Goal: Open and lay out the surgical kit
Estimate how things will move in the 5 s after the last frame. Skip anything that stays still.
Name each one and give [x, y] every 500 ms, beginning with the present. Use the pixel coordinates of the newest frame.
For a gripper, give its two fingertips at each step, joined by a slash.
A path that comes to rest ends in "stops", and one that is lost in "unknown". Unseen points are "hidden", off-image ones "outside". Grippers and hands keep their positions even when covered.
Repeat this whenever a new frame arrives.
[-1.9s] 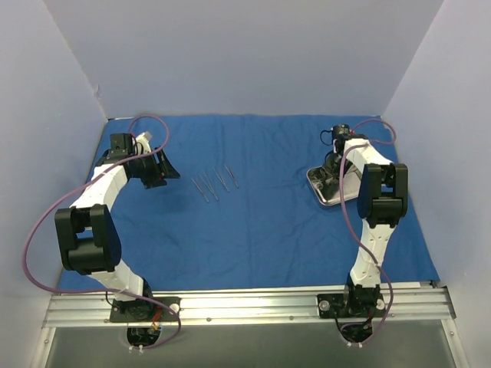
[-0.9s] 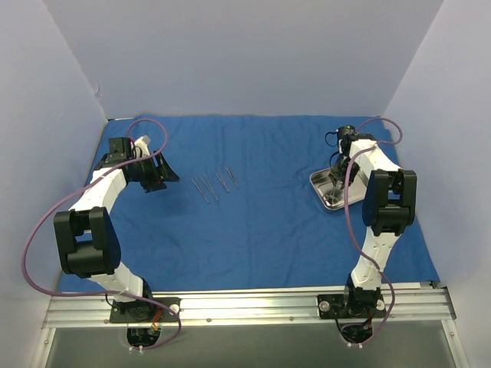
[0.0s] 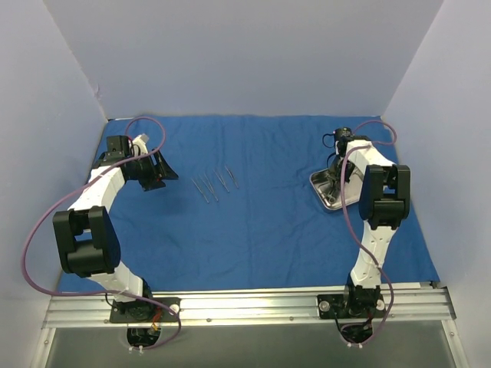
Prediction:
ring-handled steel forceps: [334, 192] [337, 188] [310, 157] [280, 158] [261, 162] [251, 163] [213, 173] [197, 191] [193, 196] stops
robot's left gripper: [165, 185]/[178, 177] [172, 182]/[185, 173] [210, 178]/[222, 170] [236, 176]/[246, 170] [249, 180]/[258, 174] [256, 174]/[256, 174] [214, 186]/[214, 186] [199, 203]/[199, 203] [199, 204]/[199, 204] [197, 207]/[200, 204] [187, 209]/[197, 196]
robot's right gripper: [334, 187]/[334, 187] [340, 181]/[341, 182] [310, 150]/[312, 150] [270, 148]/[271, 148] [256, 158]/[257, 158] [252, 156]/[253, 156] [281, 135]/[298, 141] [289, 154]/[306, 160] [301, 151]/[317, 159] [304, 150]/[320, 158] [321, 151]/[336, 161]

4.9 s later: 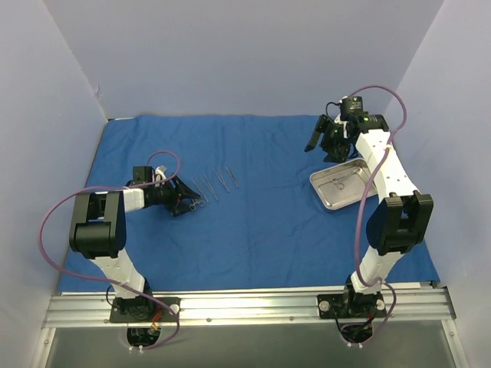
ring-handled steel scissors: [343, 180] [343, 180] [343, 180] [344, 181] [343, 184] [335, 178] [299, 173] [265, 171] [254, 170] [229, 176] [194, 192]
robot's left gripper: [193, 209]/[200, 197] [177, 208]/[190, 198] [174, 194]/[188, 186] [173, 185]/[187, 178] [175, 180]/[189, 173] [181, 177]/[194, 169] [223, 180]/[233, 174] [239, 189]/[249, 184] [245, 187]/[255, 182] [246, 186]/[246, 186] [195, 208]/[195, 208]
robot's right gripper: [308, 150]/[323, 159] [343, 172]/[353, 180] [343, 175]/[352, 180] [347, 178]/[348, 178] [344, 181]/[345, 182] [342, 174]/[343, 175] [297, 166]/[298, 167] [261, 167]/[262, 168] [250, 165]/[252, 165] [244, 163]/[251, 164] [273, 152]/[285, 155]

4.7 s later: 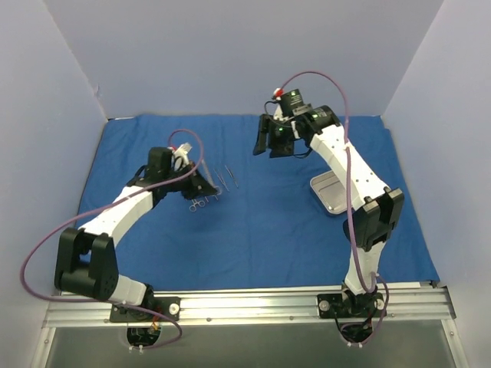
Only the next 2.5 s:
ring-handled steel scissors: [210, 179] [180, 203] [177, 207] stops
robot's left gripper: [217, 192]/[217, 192] [189, 214]/[189, 213] [186, 218]/[186, 218] [185, 215]/[185, 215] [179, 220]/[185, 214] [172, 224]/[186, 211]
robot's right gripper: [256, 153]/[268, 155] [271, 163]/[283, 166] [273, 164]/[285, 167] [274, 164]/[286, 167] [275, 163]/[287, 167] [271, 162]/[290, 168]

